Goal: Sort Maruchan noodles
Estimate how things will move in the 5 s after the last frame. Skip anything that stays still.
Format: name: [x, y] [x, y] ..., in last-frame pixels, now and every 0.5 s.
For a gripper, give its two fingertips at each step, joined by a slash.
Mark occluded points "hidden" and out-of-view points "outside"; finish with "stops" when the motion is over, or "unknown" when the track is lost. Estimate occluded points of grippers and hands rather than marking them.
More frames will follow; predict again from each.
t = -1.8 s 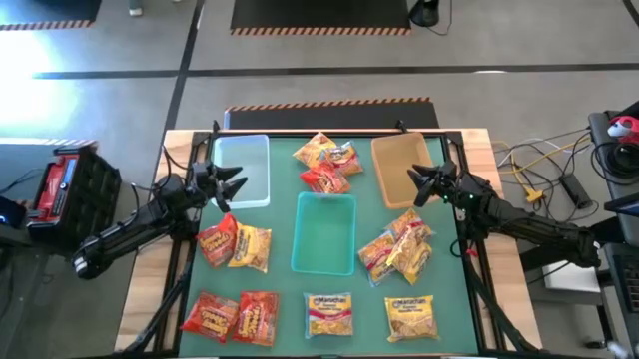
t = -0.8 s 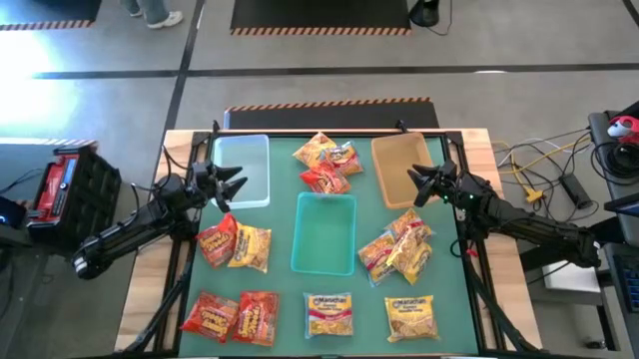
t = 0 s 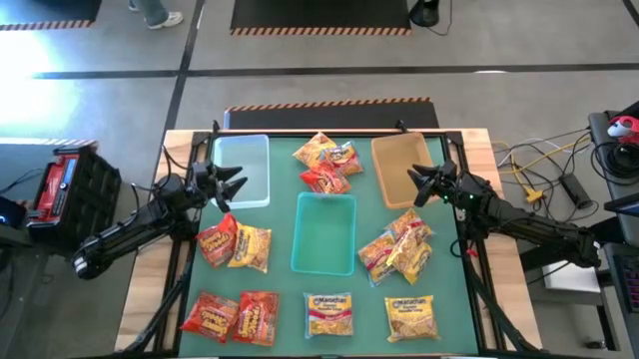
robot's left gripper: [243, 169]/[248, 178] [243, 169]/[248, 178] [243, 169]/[248, 178] [243, 169]/[248, 178] [243, 169]/[248, 178] [242, 166]/[246, 175] [236, 159]/[243, 167] stops
robot's right gripper: [405, 173]/[410, 169] [405, 173]/[410, 169] [405, 173]/[410, 169] [405, 172]/[410, 168] [407, 166]/[411, 163] [411, 160]/[415, 158] stops

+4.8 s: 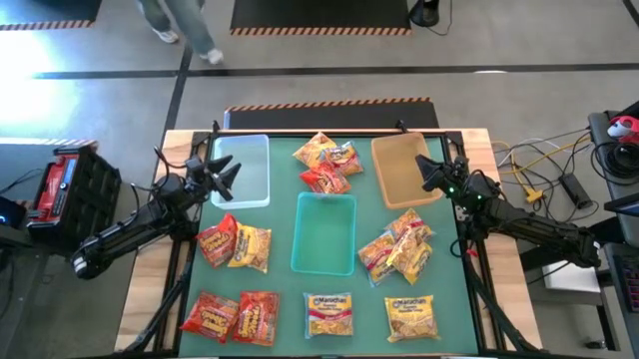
robot's left gripper: [234, 157]/[241, 164] [234, 157]/[241, 164] [233, 152]/[239, 156] [244, 149]/[249, 152] [259, 150]/[266, 152] [282, 152]/[289, 155] [303, 161]/[311, 165] [308, 170]/[316, 174] [305, 176]/[313, 179] [296, 179]/[306, 182] [295, 179]/[304, 181]
robot's right gripper: [411, 160]/[414, 159] [411, 160]/[414, 159] [411, 158]/[413, 158] [406, 153]/[409, 152] [395, 157]/[400, 155] [387, 161]/[392, 159] [376, 163]/[381, 162] [369, 173]/[373, 171] [357, 175]/[361, 170] [346, 177]/[350, 172] [338, 183]/[341, 178]

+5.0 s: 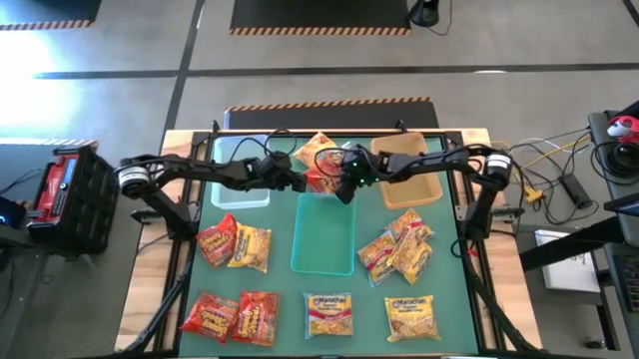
translucent white tray: [241, 172] [249, 174] [254, 172] stops
robot's left gripper: [295, 179]/[304, 181] [306, 178]/[314, 180] [311, 176]/[319, 178] [314, 174]/[321, 175] [318, 174]/[318, 174] [318, 174]/[318, 174] [319, 175]/[319, 175] [319, 173]/[319, 173] [306, 163]/[306, 163] [311, 177]/[311, 177] [311, 175]/[314, 177]
robot's right gripper: [338, 183]/[341, 178] [341, 187]/[345, 182] [342, 187]/[345, 183] [339, 184]/[341, 181] [338, 184]/[340, 180] [337, 178]/[339, 174] [343, 178]/[347, 172] [349, 173]/[354, 166] [351, 174]/[356, 167] [341, 178]/[346, 171] [339, 185]/[342, 182]

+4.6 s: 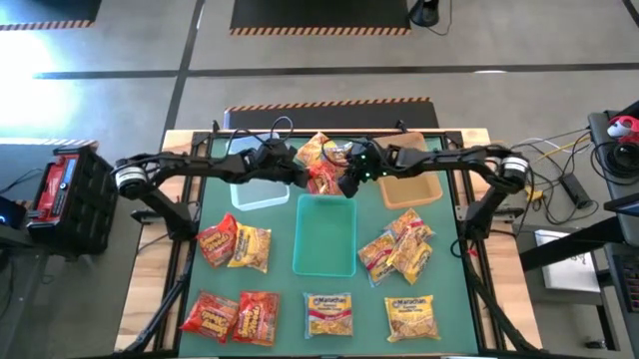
robot's left gripper: [312, 176]/[312, 176] [311, 176]/[315, 178] [309, 181]/[315, 183] [308, 185]/[315, 187] [306, 168]/[317, 175] [309, 170]/[320, 178] [301, 175]/[313, 181] [312, 177]/[325, 181] [315, 176]/[326, 179] [319, 177]/[321, 178] [315, 175]/[315, 175]
robot's right gripper: [338, 178]/[343, 172] [339, 186]/[342, 184] [339, 188]/[341, 186] [340, 188]/[342, 186] [340, 189]/[342, 187] [341, 189]/[342, 187] [341, 190]/[343, 187] [342, 189]/[343, 187] [341, 190]/[342, 187] [340, 187]/[341, 184] [343, 181]/[344, 179]

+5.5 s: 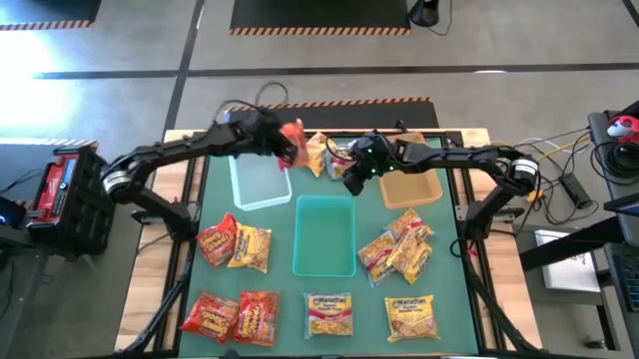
red noodle packet: [291, 144] [254, 135] [247, 147] [245, 148] stops
robot's left gripper: [286, 143]/[286, 143] [251, 133]/[251, 133] [246, 145]/[246, 146] [245, 139]/[247, 145] [250, 119]/[255, 126] [310, 146]/[314, 150] [326, 163]/[331, 167] [325, 169]/[329, 171] [322, 175]/[327, 178] [318, 177]/[322, 179] [313, 179]/[316, 181]
robot's right gripper: [343, 175]/[345, 172] [344, 178]/[346, 175] [344, 178]/[346, 175] [344, 178]/[346, 175] [348, 173]/[350, 171] [357, 158]/[359, 155] [358, 163]/[360, 161] [350, 173]/[351, 171] [351, 161]/[353, 158] [353, 157]/[359, 151] [353, 148]/[360, 144]

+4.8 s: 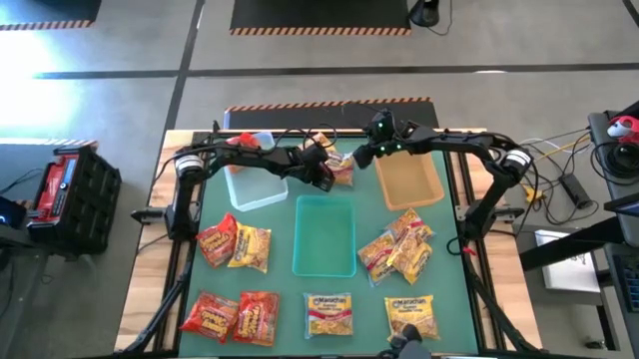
yellow and pink noodle packet: [337, 169] [336, 169] [336, 169] [335, 170] [337, 171] [340, 166] [355, 151] [374, 148] [381, 151] stops
robot's left gripper: [314, 179]/[318, 181] [313, 179]/[316, 181] [313, 179]/[316, 181] [314, 178]/[317, 179] [315, 176]/[319, 178] [321, 168]/[324, 170] [337, 161]/[340, 163] [339, 160]/[342, 161] [339, 160]/[343, 162] [332, 156]/[335, 158] [302, 140]/[306, 143]
robot's right gripper: [354, 153]/[361, 148] [350, 147]/[357, 144] [345, 153]/[351, 150] [341, 162]/[347, 158] [346, 164]/[346, 163] [346, 156]/[346, 156] [358, 136]/[358, 136] [386, 126]/[386, 126] [390, 125]/[390, 125] [400, 117]/[400, 117] [401, 136]/[401, 136]

